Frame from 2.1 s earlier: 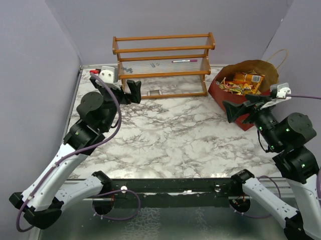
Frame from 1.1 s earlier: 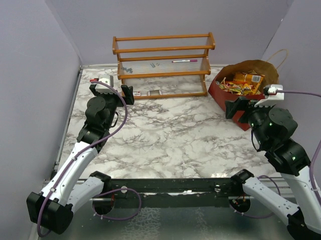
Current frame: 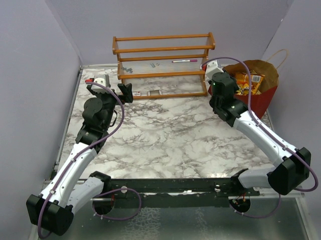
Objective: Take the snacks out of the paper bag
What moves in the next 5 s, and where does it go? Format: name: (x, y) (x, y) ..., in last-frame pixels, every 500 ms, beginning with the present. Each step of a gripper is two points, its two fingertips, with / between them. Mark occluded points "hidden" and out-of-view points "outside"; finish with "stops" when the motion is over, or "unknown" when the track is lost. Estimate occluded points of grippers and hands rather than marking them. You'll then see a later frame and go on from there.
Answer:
red paper bag: (243, 92) (240, 97) (232, 114) (210, 123) (190, 128) (190, 128) (190, 128) (190, 128) (191, 128) (180, 128) (163, 129)
yellow M&M's packet: (243, 90) hidden (221, 116) (200, 123) (182, 128) (182, 128) (182, 128) (182, 128) (183, 128) (172, 127) (158, 128)
orange Fox's candy bag: hidden hidden hidden (203, 118) (185, 121) (185, 121) (185, 121) (185, 121) (185, 121) (176, 120) (163, 120)
teal Fox's candy bag: hidden hidden hidden hidden (172, 114) (172, 114) (172, 114) (172, 114) (172, 114) (164, 112) (153, 110)
robot's left gripper: (110, 83)/(130, 83) (110, 83)/(129, 83) (110, 84)/(130, 83) (107, 89)/(126, 87) (114, 116)/(128, 112) (146, 111)/(153, 111) (159, 110)/(163, 112) (164, 111)/(168, 111) (165, 109)/(166, 109) (153, 105)/(153, 105) (132, 92)/(132, 92)
robot's right gripper: (233, 80)/(235, 79) (214, 99)/(215, 99) (195, 113)/(195, 112) (148, 114)/(148, 114) (158, 113)/(169, 103) (209, 110)/(224, 101) (217, 112)/(235, 101) (222, 114)/(240, 104) (219, 114)/(236, 105) (212, 117)/(229, 108) (204, 120)/(221, 110)

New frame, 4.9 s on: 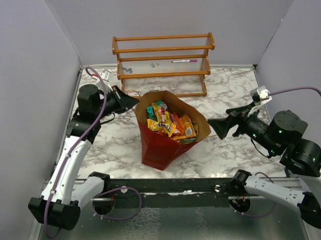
red paper bag: (169, 128) (144, 132) (138, 134) stops
yellow M&M's packet: (161, 127) (147, 134) (144, 137) (145, 139) (148, 136) (153, 131) (175, 120) (208, 108) (207, 106) stops
orange Fox's candy bag: (166, 119) (153, 122) (151, 124) (153, 127) (154, 127) (156, 127) stops
teal Fox's candy bag: (156, 110) (143, 111) (141, 112) (142, 113) stops
robot's left gripper: (138, 99)/(138, 99) (132, 92)/(132, 92) (135, 96)/(135, 96) (136, 96)/(136, 96) (137, 96)/(137, 96) (137, 96)/(137, 96) (137, 96)/(137, 96) (137, 96)/(137, 96) stops
robot's right gripper: (208, 119)/(225, 109) (196, 128)/(211, 118) (155, 156)/(167, 143) (147, 148)/(158, 137) (145, 150)/(152, 143) (149, 147)/(152, 145) (170, 126)/(174, 124) (209, 109)/(214, 108) (205, 108)/(208, 108) (204, 110)/(208, 110) (201, 108)/(214, 107)

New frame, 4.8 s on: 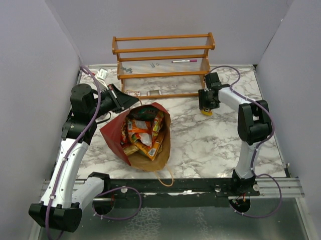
robot's right gripper: (201, 109)/(210, 109) (194, 120)/(207, 119) (183, 133)/(194, 131) (163, 145)/(172, 138) (161, 137)/(176, 132) (147, 137)/(162, 133) (151, 146)/(166, 141) (146, 145)/(163, 140) (150, 130)/(163, 132) (159, 126)/(163, 127) (157, 128)/(160, 128)

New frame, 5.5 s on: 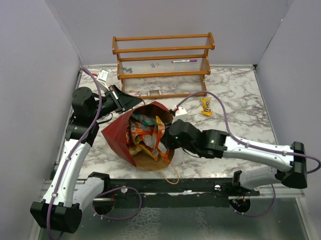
orange Fox's candy bag: (160, 139) (169, 130) (203, 111) (226, 100) (229, 101) (233, 104) (230, 105) (226, 107) stops
robot's right gripper: (162, 139)/(164, 138) (175, 131)/(176, 129) (218, 103)/(222, 103) (224, 106)/(227, 107) (228, 100)/(231, 101) (236, 99)/(238, 99) (223, 98)/(225, 98) (211, 91)/(225, 91) (200, 114)/(212, 112) (176, 136)/(183, 130) (148, 147)/(155, 133)

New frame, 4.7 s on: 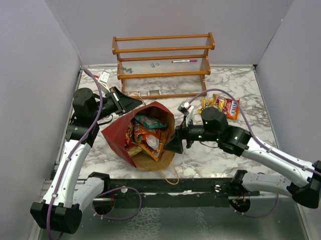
teal Fox's candy bag: (149, 121) (149, 121) (149, 121) (149, 121) hidden (150, 129) (180, 128) (200, 102) (204, 109) (198, 119) (189, 120)
robot's right gripper: (164, 146)/(171, 137) (148, 142)/(154, 127) (149, 130)/(153, 117) (148, 122)/(150, 116) (148, 124)/(149, 123) (156, 133)/(156, 132) (186, 138)/(186, 136) (199, 104)/(201, 103) (207, 100)/(208, 100) (211, 112)/(212, 113) (193, 117)/(194, 117)

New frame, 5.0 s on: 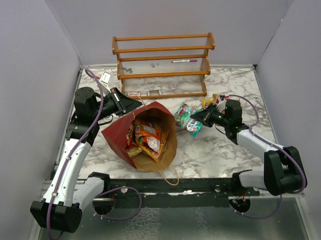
teal Fox's candy bag: (189, 119) (187, 122) (189, 117) (196, 123) (196, 126) (188, 118) (182, 110) stops
robot's right gripper: (192, 116)/(192, 117) (192, 120)/(192, 121) (194, 114)/(199, 122) (200, 120)/(212, 124) (197, 133)/(206, 138) (192, 126)/(194, 128) (194, 118)/(204, 124) (195, 127)/(205, 126) (163, 151)/(170, 139) (140, 151)/(151, 137) (133, 139)/(147, 127)

